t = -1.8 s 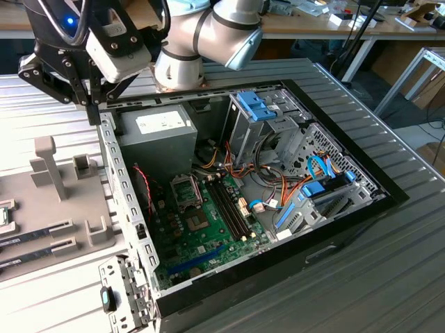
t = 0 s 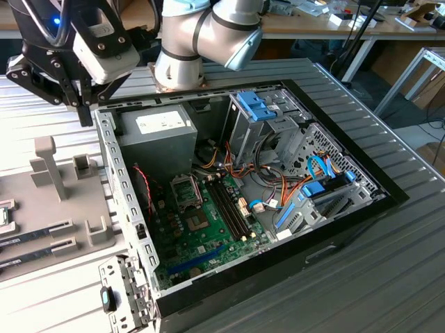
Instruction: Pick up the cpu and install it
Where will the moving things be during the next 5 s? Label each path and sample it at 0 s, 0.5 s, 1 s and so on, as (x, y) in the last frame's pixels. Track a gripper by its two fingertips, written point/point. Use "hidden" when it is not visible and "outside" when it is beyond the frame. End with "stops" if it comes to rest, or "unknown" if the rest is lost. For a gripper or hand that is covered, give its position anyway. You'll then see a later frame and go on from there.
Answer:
gripper: (88, 121)/(88, 121) (86, 121)/(86, 121) (84, 121)/(84, 121) (82, 122)/(81, 122) (80, 122)/(79, 122) (77, 122)/(77, 122) (75, 123)/(75, 123) (73, 123)/(72, 123) (69, 123)/(69, 123) (63, 124)/(63, 124) (60, 125)/(60, 125)

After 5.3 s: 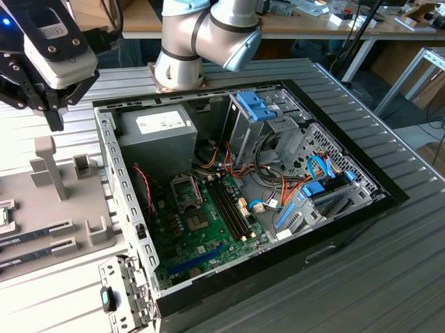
gripper: (59, 125)/(58, 125) (57, 125)/(56, 125) (55, 126)/(55, 126) (54, 126)/(53, 126) (52, 126)/(51, 126) (50, 126)/(50, 127) (49, 127)/(48, 127) (47, 127)/(46, 127) (45, 127)/(45, 127) stops

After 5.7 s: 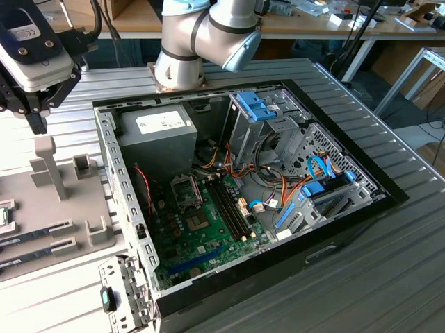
gripper: (42, 128)/(41, 128) (41, 128)/(40, 128) (39, 128)/(39, 128) (38, 129)/(37, 129) (36, 129)/(36, 129) (35, 129)/(34, 129) (33, 130)/(32, 130) (30, 130)/(30, 130) (28, 130)/(28, 130) (26, 131)/(25, 131) (24, 131)/(24, 131)

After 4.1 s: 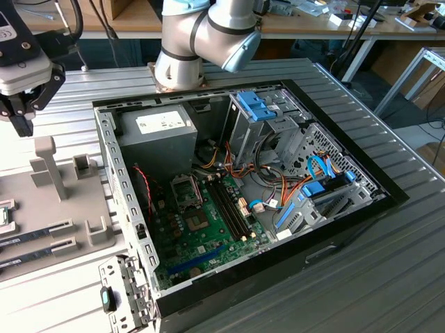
gripper: (28, 130)/(27, 130) (25, 131)/(25, 131) (24, 131)/(24, 131) (23, 131)/(23, 131) (22, 132)/(22, 132) (19, 134)/(19, 134) (18, 136)/(17, 136) (17, 136)/(17, 136) (16, 137)/(15, 137) stops

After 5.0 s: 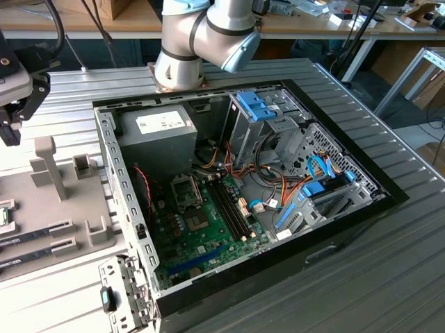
gripper: (15, 140)/(15, 140) (15, 141)/(15, 141) (15, 142)/(15, 142) (15, 143)/(15, 143) (15, 143)/(14, 143) (15, 144)/(14, 144) (15, 145)/(14, 145) (14, 146)/(14, 146) stops

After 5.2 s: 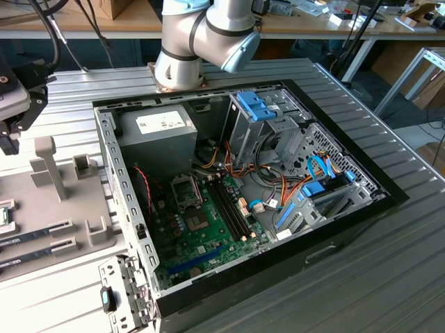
gripper: (14, 149)/(13, 149) (14, 150)/(13, 150) (14, 151)/(13, 151) (10, 153)/(10, 153) (9, 155)/(8, 155) (9, 156)/(8, 156) (9, 157)/(8, 157) (9, 158)/(8, 158) stops

